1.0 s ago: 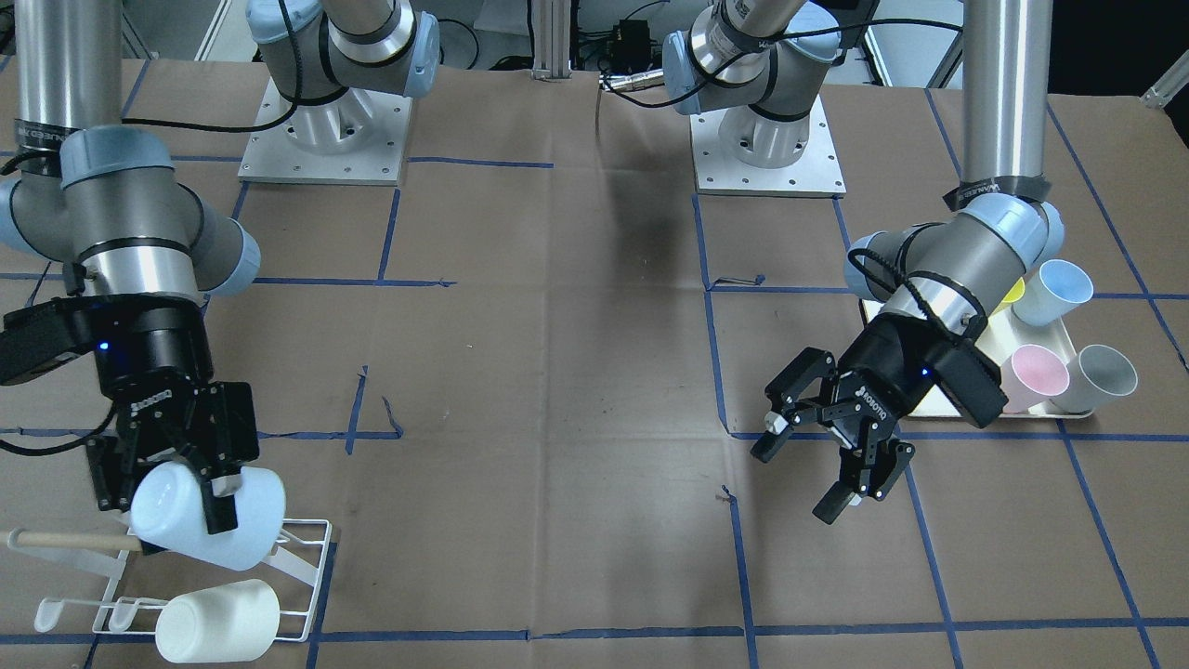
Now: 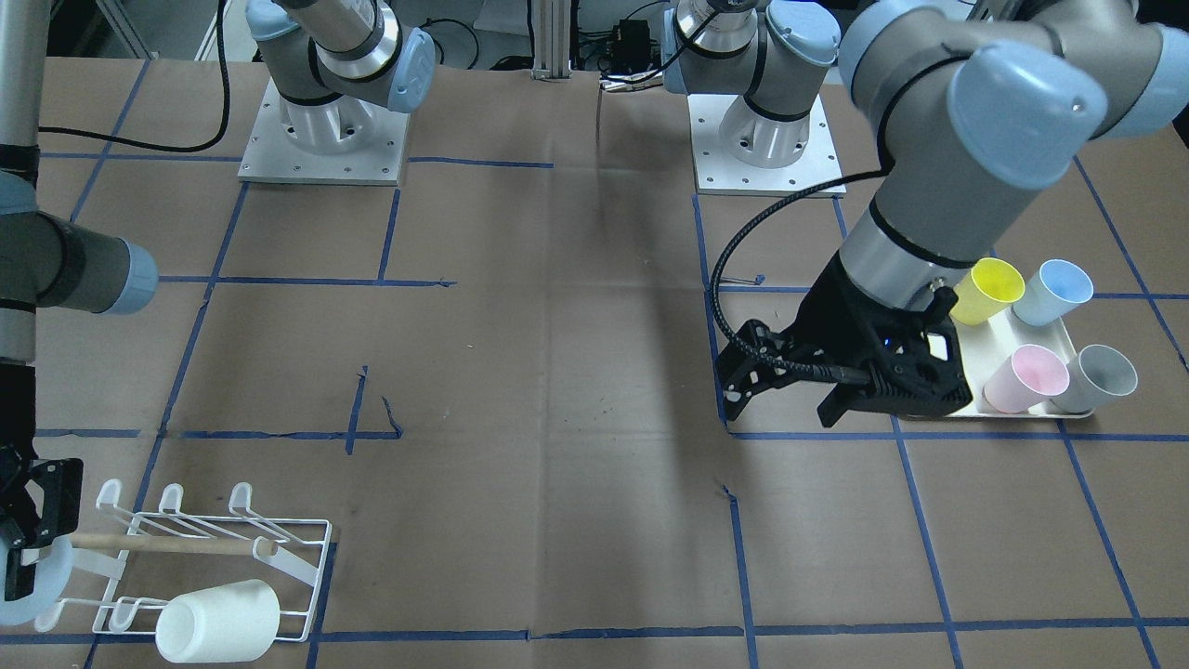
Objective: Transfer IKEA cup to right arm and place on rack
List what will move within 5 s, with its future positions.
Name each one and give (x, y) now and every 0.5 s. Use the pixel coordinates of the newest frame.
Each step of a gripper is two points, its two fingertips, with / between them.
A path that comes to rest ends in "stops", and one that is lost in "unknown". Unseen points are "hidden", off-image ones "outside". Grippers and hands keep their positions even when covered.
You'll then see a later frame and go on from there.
pale blue cup: (15, 580) (9, 601) (17, 614) (38, 619) (60, 624) (69, 620) stops
robot's left gripper: (820, 421)/(734, 415) (872, 277)/(779, 272) (856, 249)/(767, 243) (858, 262)/(768, 258) (859, 262)/(769, 258) (860, 261)/(769, 255) (856, 261)/(766, 254) (851, 269)/(762, 262) stops
robot's right gripper: (11, 599)/outside outside (14, 638)/outside (31, 643)/outside (49, 639)/outside (48, 631)/outside (51, 583)/outside (123, 488)/(35, 490) (253, 396)/(157, 395) (297, 305)/(203, 301) (309, 242)/(218, 237)

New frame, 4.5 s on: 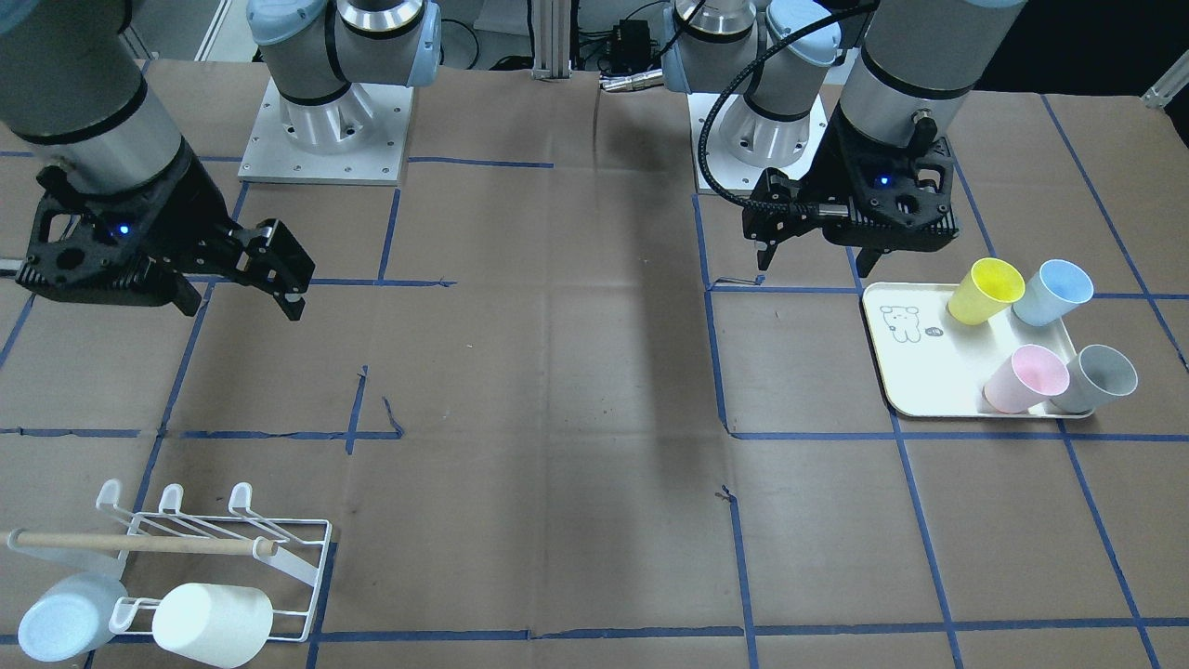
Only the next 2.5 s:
robot's right gripper: (296, 311)/(202, 307) (308, 244)/(216, 240) (346, 234)/(260, 227) (358, 232)/(273, 225) stops

